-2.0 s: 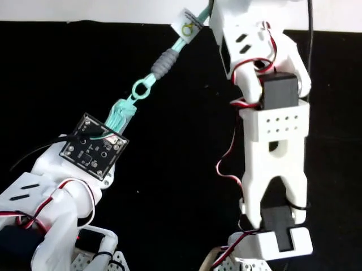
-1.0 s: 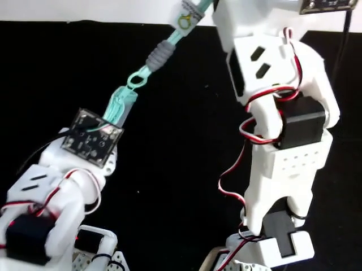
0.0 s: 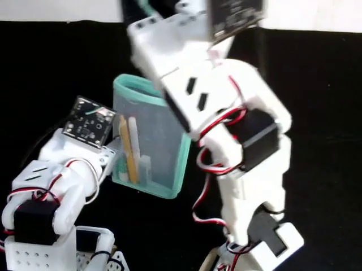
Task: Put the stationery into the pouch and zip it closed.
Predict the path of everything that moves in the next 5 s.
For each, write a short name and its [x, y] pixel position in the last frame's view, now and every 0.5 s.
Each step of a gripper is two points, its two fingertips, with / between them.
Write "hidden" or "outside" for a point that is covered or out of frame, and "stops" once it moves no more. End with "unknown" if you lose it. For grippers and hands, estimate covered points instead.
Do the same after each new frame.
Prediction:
mint zipper pouch: [150, 137] [151, 137] [150, 137] [176, 136] [179, 138] [185, 140] [185, 134] [183, 136] [179, 144] [175, 153] [170, 160]
yellow pen: [128, 149] [129, 148] [129, 148] [156, 146] [158, 149] [162, 149] [165, 142] [163, 144] hidden hidden hidden
white pen: [135, 148] [139, 147] [138, 147] [166, 145] [166, 148] [170, 148] [173, 141] [172, 143] hidden hidden hidden
green glue stick: [122, 161] [123, 161] [122, 161] [150, 158] [152, 158] [153, 158] [156, 154] [155, 156] hidden hidden hidden
blue eraser: [145, 171] [146, 170] [145, 170] [171, 168] [174, 168] [176, 169] [177, 165] [176, 165] hidden hidden hidden
left gripper: [113, 133]/[120, 137] [104, 131]/[117, 133] [101, 125]/[126, 130] [124, 132]/[153, 137] [122, 114]/[152, 116] [125, 88]/[154, 90] [122, 81]/[150, 81] [143, 108]/[162, 115] [153, 116]/[172, 125] [163, 124]/[182, 135] [164, 124]/[186, 137]
right gripper: outside outside [110, 0]/[126, 0] outside outside outside [174, 3]/[191, 5] [165, 1]/[181, 2] [146, 8]/[163, 9] [128, 15]/[146, 15] [113, 21]/[131, 20]

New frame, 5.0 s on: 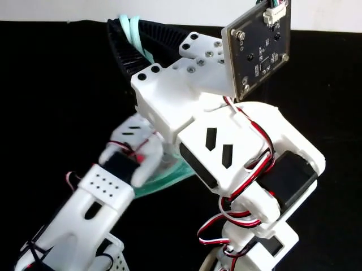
mint zipper pouch: [171, 159] [157, 164] [143, 168] [133, 170] [131, 171] [131, 171] [131, 171] [131, 171] [131, 171] [130, 170] [126, 170]
yellow pen: hidden hidden [148, 160] [141, 157] [138, 155] stops
white pen: hidden hidden [149, 168] [142, 166] [140, 164] [140, 164] [140, 164] [140, 164] [140, 164] [139, 164] [137, 166]
left gripper: [166, 125]/[188, 138] [129, 114]/[154, 121] [93, 106]/[123, 109] [69, 121]/[104, 122] [47, 137]/[88, 140] [27, 165]/[81, 168] [62, 170]/[107, 184] [89, 176]/[125, 193] [92, 173]/[127, 191] [93, 171]/[127, 189] [91, 172]/[122, 185]
right gripper: [113, 21]/[131, 20] [106, 21]/[124, 21] [100, 21]/[117, 21] stops

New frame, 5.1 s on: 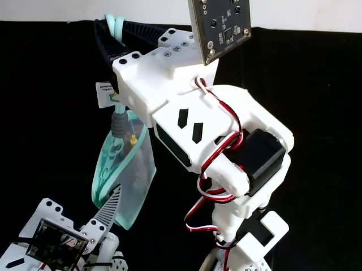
mint zipper pouch: [126, 169] [123, 168] [121, 167] [122, 165] [123, 162] [126, 161] [130, 161] [128, 161] [127, 158] [118, 149] [110, 141]
yellow pen: [135, 155] [133, 156] [132, 157] [133, 157] [133, 156] [135, 157] [139, 159] [137, 158] [137, 156] [130, 152] [117, 151]
white pen: [136, 167] [132, 167] [130, 168] [131, 168] [131, 166] [134, 166] [135, 168] [134, 167] [135, 164] [127, 158] [114, 155]
green glue stick: [144, 160] [145, 161] [145, 162] [145, 162] [145, 161] [146, 162] [147, 162] [147, 162] [147, 161] [138, 162] [125, 165]
blue eraser: [135, 186] [132, 184] [128, 183] [127, 182] [126, 181] [128, 180] [130, 178] [129, 179] [129, 178] [121, 176] [107, 175]
left gripper: [90, 172]/[121, 184] [93, 174]/[110, 180] [94, 175]/[104, 178] [95, 175]/[105, 178] [96, 175]/[106, 178] [99, 173]/[108, 178] [102, 172]/[111, 177] [100, 173]/[108, 177] [100, 166]/[108, 171] [93, 138]/[101, 143] [88, 113]/[96, 117]
right gripper: [100, 21]/[117, 21] [100, 21]/[117, 21] [123, 10]/[140, 11] [169, 12]/[182, 13] [214, 29]/[224, 29] [236, 60]/[244, 61] [238, 97]/[245, 98] [223, 105]/[230, 105] [209, 110]/[216, 109] [195, 110]/[202, 109] [187, 109]/[194, 107]

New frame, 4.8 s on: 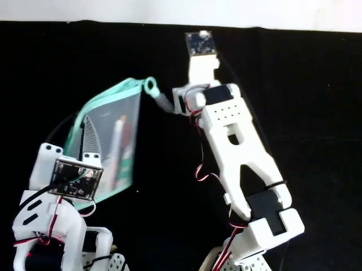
mint zipper pouch: [103, 145] [121, 135] [140, 126] [158, 116] [165, 125] [176, 140] [180, 144] stops
yellow pen: [117, 151] hidden hidden hidden hidden [166, 138] [170, 143] stops
white pen: [114, 155] hidden hidden hidden hidden [169, 141] [173, 147] stops
green glue stick: [125, 165] hidden hidden hidden hidden [147, 150] [150, 153] stops
blue eraser: [107, 175] hidden hidden hidden hidden [169, 160] [170, 165] stops
left gripper: [79, 112]/[87, 116] [103, 114]/[111, 119] [127, 117]/[135, 122] [151, 120]/[159, 125] [140, 125]/[161, 147] [129, 133]/[158, 159] [127, 134]/[142, 145] [109, 132]/[115, 135] [83, 142]/[89, 142] [81, 140]/[87, 141] [79, 139]/[84, 141]
right gripper: [187, 110]/[194, 108] [187, 107]/[194, 106] [187, 105]/[195, 104] [187, 103]/[195, 102] [186, 102]/[198, 101] [186, 102]/[199, 100] [186, 104]/[200, 103] [191, 118]/[205, 115] [201, 135]/[213, 132] [208, 144]/[218, 142] [215, 152]/[223, 151]

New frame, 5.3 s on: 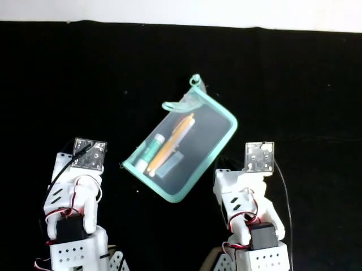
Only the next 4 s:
left gripper: [78, 139]/[83, 140] [85, 168]/[91, 170] [87, 182]/[93, 183] stops
right gripper: [219, 157]/[226, 156] [223, 182]/[229, 181] [224, 192]/[231, 191] stops

